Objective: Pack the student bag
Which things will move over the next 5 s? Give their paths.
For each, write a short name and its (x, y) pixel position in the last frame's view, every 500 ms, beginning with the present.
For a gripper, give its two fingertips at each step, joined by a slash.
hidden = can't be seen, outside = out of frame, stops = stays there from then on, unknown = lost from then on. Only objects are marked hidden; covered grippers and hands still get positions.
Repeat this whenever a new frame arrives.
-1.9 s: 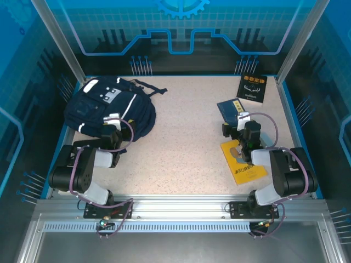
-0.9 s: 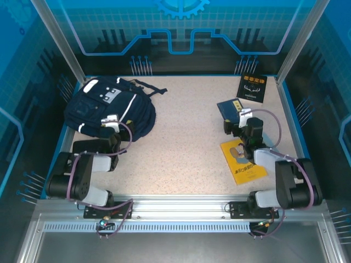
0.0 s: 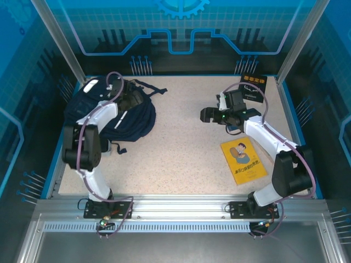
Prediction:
navy blue backpack: (110, 108) (114, 109) (149, 125) (157, 132) (158, 128) (159, 125) (159, 124) (159, 124) (158, 124) stops
robot's left gripper: (123, 107)/(138, 99) (142, 109)/(155, 105) (177, 136)/(190, 138) (155, 137)/(167, 134) (147, 143)/(155, 140) (142, 130)/(155, 127) (168, 129)/(182, 133) (177, 136)/(185, 141) (173, 137)/(179, 142) (174, 136)/(175, 137) (167, 127)/(168, 128)
robot's right gripper: (203, 116)/(219, 117) (198, 120)/(214, 122) (215, 117)/(232, 122) (195, 129)/(209, 130) (183, 140)/(193, 141) (176, 141)/(191, 143) (209, 125)/(225, 129) (215, 126)/(231, 132) (214, 127)/(230, 133) (213, 129)/(229, 134) (196, 125)/(207, 126)

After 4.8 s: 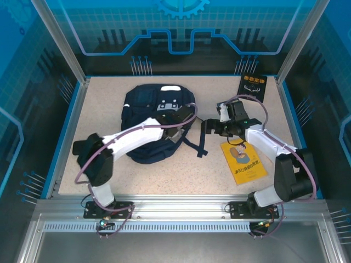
robot's left gripper: (170, 129)/(171, 130) (165, 125)/(166, 126) (160, 122)/(161, 123) (159, 121)/(160, 121) (159, 120)/(159, 121) (159, 120)/(160, 121) (158, 120)/(159, 120) (159, 120)/(159, 120) (170, 115)/(171, 116) (173, 117)/(174, 118) (172, 119)/(173, 119)
robot's right gripper: (203, 128)/(217, 130) (194, 127)/(200, 125) (191, 126)/(194, 123) (188, 125)/(191, 123) (186, 126)/(189, 123) (185, 126)/(187, 124) (184, 125)/(185, 123) (187, 127)/(187, 127) (180, 144)/(180, 144) (185, 139)/(190, 136) (186, 129)/(193, 134)

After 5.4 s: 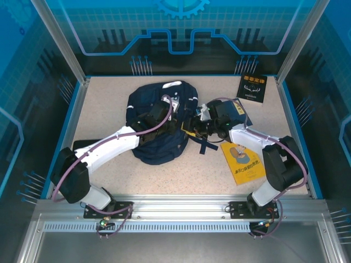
navy blue backpack: (161, 121) (158, 119) (154, 116) (153, 116) (153, 116) (153, 116) (160, 115) (165, 116) stops
robot's left gripper: (172, 119)/(173, 120) (157, 115)/(171, 117) (156, 143)/(164, 142) (160, 141)/(166, 140) (159, 141)/(163, 139) (158, 140)/(159, 140) (154, 141)/(155, 141) (175, 144)/(175, 144) (181, 145)/(181, 145) (180, 145)/(180, 145) (162, 145)/(163, 145)
robot's right gripper: (181, 128)/(186, 131) (179, 127)/(179, 127) (169, 117)/(169, 117) (166, 120)/(166, 120) (165, 120)/(165, 120) (171, 120)/(171, 120) (185, 115)/(189, 117) (189, 122)/(196, 128) (190, 130)/(196, 135) (193, 134)/(195, 135) (198, 132)/(198, 132)

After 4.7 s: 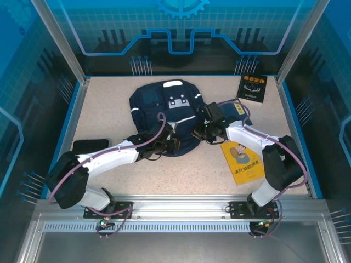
navy blue backpack: (167, 117) (168, 115) (172, 116) (176, 117) (177, 117) (177, 116) (176, 116) (176, 115) (167, 112) (164, 109) (163, 107)
robot's left gripper: (177, 145)/(177, 145) (156, 143)/(156, 143) (160, 142)/(161, 142) (180, 146)/(180, 146) (181, 146)/(181, 146) (180, 145)/(181, 145) (170, 144)/(170, 144) (156, 138)/(157, 138) (137, 126)/(145, 125) (126, 123)/(143, 117) (125, 134)/(143, 128)
robot's right gripper: (195, 134)/(195, 134) (199, 131)/(199, 131) (200, 124)/(209, 128) (197, 134)/(205, 142) (204, 146)/(212, 156) (201, 147)/(204, 152) (207, 147)/(208, 148) (209, 148)/(209, 148) (176, 143)/(178, 145) (163, 131)/(175, 135) (210, 138)/(228, 144)

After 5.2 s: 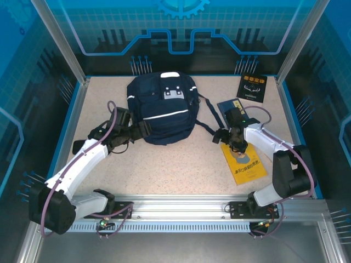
yellow book with cartoon cover: (243, 161) (240, 162) (223, 154) (219, 153) (216, 153) (213, 154) (209, 154) (209, 150) (210, 146) (211, 142) (203, 126)
robot's left gripper: (128, 136)/(146, 129) (132, 139)/(150, 133) (141, 143)/(157, 137) (158, 147)/(174, 140) (170, 151)/(186, 147) (186, 155)/(198, 153) (189, 157)/(199, 157) (191, 156)/(198, 157) (191, 156)/(197, 156) (183, 143)/(200, 145) (171, 131)/(188, 129)
robot's right gripper: (217, 142)/(235, 148) (216, 151)/(234, 158) (197, 140)/(214, 145) (216, 147)/(235, 151) (209, 155)/(225, 160) (210, 157)/(225, 162) (212, 156)/(223, 159) (214, 156)/(221, 159) (215, 154)/(218, 155) (218, 147)/(218, 147) (214, 134)/(214, 134)

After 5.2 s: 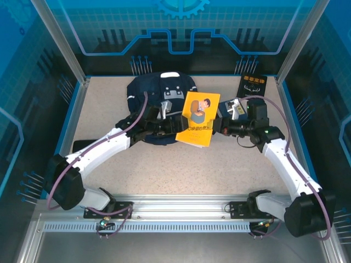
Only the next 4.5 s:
yellow book with cartoon cover: (198, 119) (193, 110) (193, 111) (185, 110) (172, 104) (157, 97) (154, 97) (156, 102) (187, 107) (213, 110)
robot's left gripper: (172, 127)/(187, 124) (179, 120)/(188, 116) (182, 114)/(184, 113) (179, 112)/(181, 111) (156, 105)/(157, 104) (150, 101)/(150, 99) (149, 102)/(150, 100) (145, 108)/(148, 100) (144, 126)/(159, 121) (160, 120)/(176, 125)
robot's right gripper: (209, 125)/(209, 125) (205, 116)/(205, 116) (205, 119)/(205, 119) (200, 117)/(206, 121) (180, 119)/(186, 128) (167, 106)/(169, 117) (164, 107)/(164, 113) (164, 111)/(164, 112) (195, 114)/(196, 116) (221, 119)/(223, 120)

